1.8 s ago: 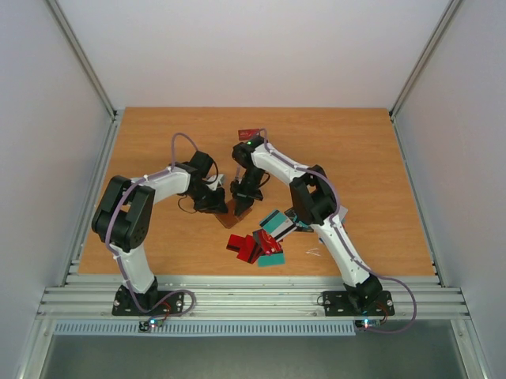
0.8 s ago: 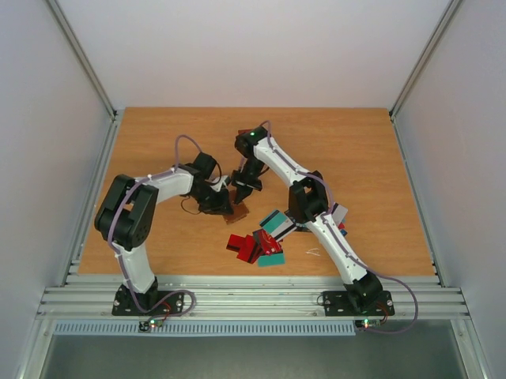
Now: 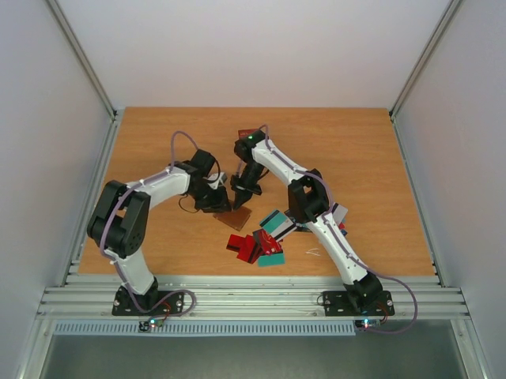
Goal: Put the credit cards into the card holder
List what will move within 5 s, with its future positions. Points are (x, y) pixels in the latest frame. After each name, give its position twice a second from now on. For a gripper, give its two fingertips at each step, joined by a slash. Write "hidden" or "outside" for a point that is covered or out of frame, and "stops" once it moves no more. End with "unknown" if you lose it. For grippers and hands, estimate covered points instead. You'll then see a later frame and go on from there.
robot's left gripper: (226, 212)/(233, 211) (230, 209)/(235, 208) (234, 208)/(234, 208) (238, 209)/(238, 209) stops
robot's right gripper: (234, 209)/(234, 209) (235, 210)/(235, 210) (235, 210)/(235, 210) (240, 205)/(240, 205) (249, 220)/(250, 220) (243, 217)/(244, 217) stops

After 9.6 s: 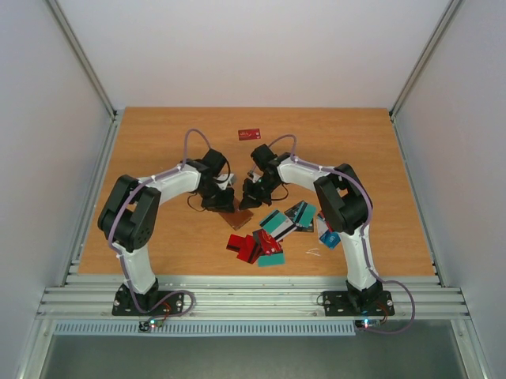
robot's right gripper: (240, 208)/(241, 208) (241, 207)/(244, 207) (244, 204)/(247, 203) (249, 219)/(251, 219) (248, 217)/(250, 217) (248, 217)/(250, 217) (246, 213)/(248, 213) (238, 208)/(240, 209) (237, 213)/(239, 213) stops

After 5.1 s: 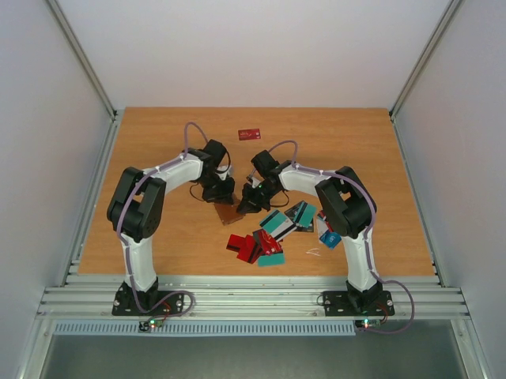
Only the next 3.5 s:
robot's left gripper: (233, 203)/(233, 203) (233, 204)/(233, 204) (233, 205)/(233, 205) (233, 208)/(233, 208) (231, 210)/(231, 210) (230, 209)/(234, 208) (215, 196)/(225, 194) (176, 173)/(205, 176)
robot's right gripper: (237, 213)/(239, 213) (237, 213)/(239, 213) (237, 213)/(239, 213) (236, 209)/(237, 209) (232, 207)/(232, 207) (234, 208)/(234, 208) (228, 192)/(232, 191) (256, 173)/(281, 155)

